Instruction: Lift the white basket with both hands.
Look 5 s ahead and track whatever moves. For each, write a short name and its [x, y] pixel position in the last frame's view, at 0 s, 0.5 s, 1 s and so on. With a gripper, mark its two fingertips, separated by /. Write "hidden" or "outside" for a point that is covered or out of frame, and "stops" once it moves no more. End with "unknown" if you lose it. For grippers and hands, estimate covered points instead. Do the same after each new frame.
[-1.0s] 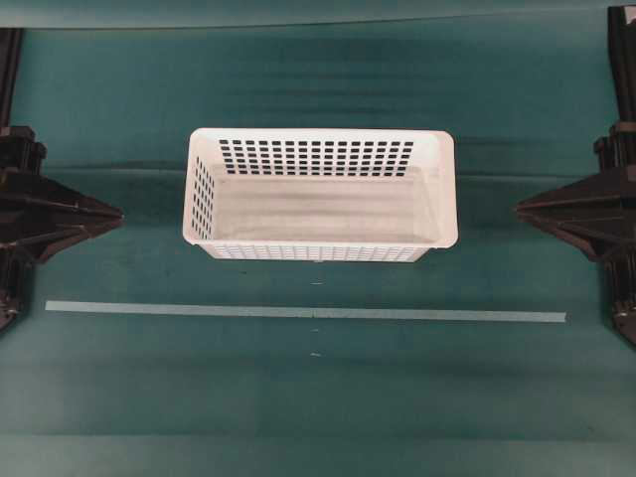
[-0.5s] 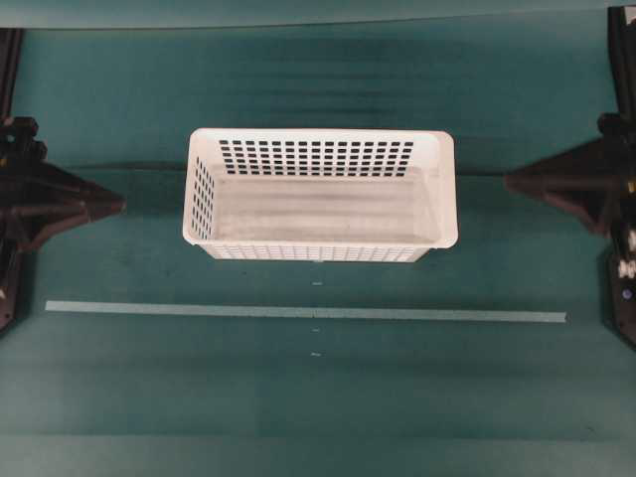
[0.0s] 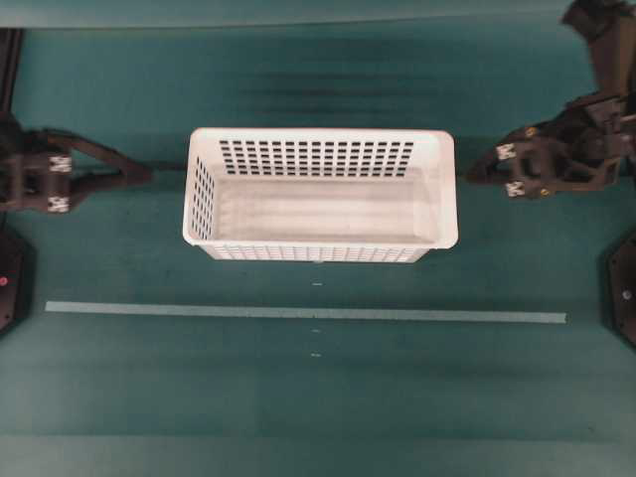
robot's left gripper: [154, 169]/[154, 169] [170, 183]/[170, 183] [175, 183]/[176, 183] [154, 182]/[206, 183] [164, 184]/[226, 184] [191, 197]/[253, 200] [200, 200]/[259, 203] [227, 200]/[229, 200] [227, 200]/[228, 200] [226, 196]/[227, 196] [225, 210]/[226, 210]
robot's right gripper: [466, 171]/[466, 171] [468, 181]/[468, 181] [455, 169]/[459, 168] [429, 181]/[486, 173] [410, 178]/[478, 176] [404, 199]/[468, 202] [400, 203]/[462, 206] [423, 204]/[435, 205] [418, 202]/[430, 204] [418, 200]/[429, 202] [420, 213]/[432, 214]

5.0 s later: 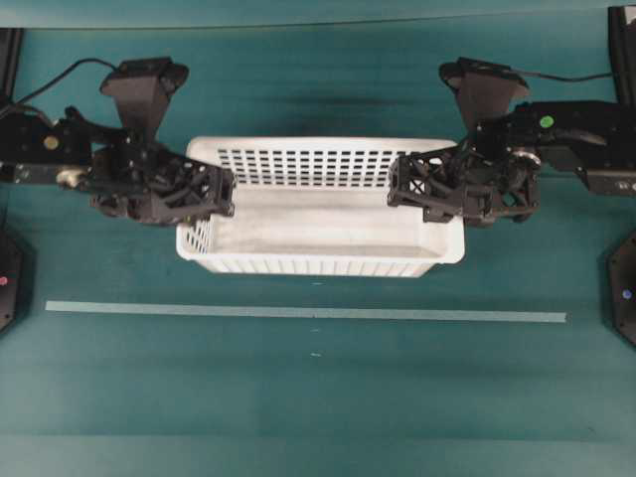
white perforated plastic basket: [321, 207] [321, 246] [321, 278] [320, 287] [319, 289] stops
robot's left gripper: [225, 211]/[226, 211] [221, 260]/[222, 260] [220, 293]/[221, 293] [220, 303]/[221, 304] [220, 308]/[221, 309] [221, 310]/[223, 310] [200, 309]/[248, 320] [192, 297]/[247, 308] [184, 287]/[239, 296] [150, 262]/[199, 266] [140, 221]/[145, 243]
robot's right gripper: [419, 214]/[431, 215] [422, 257]/[434, 258] [423, 287]/[436, 288] [419, 296]/[431, 297] [417, 298]/[429, 299] [416, 299]/[428, 300] [388, 297]/[450, 298] [395, 287]/[457, 290] [403, 273]/[464, 278] [402, 240]/[463, 249] [387, 226]/[417, 205]

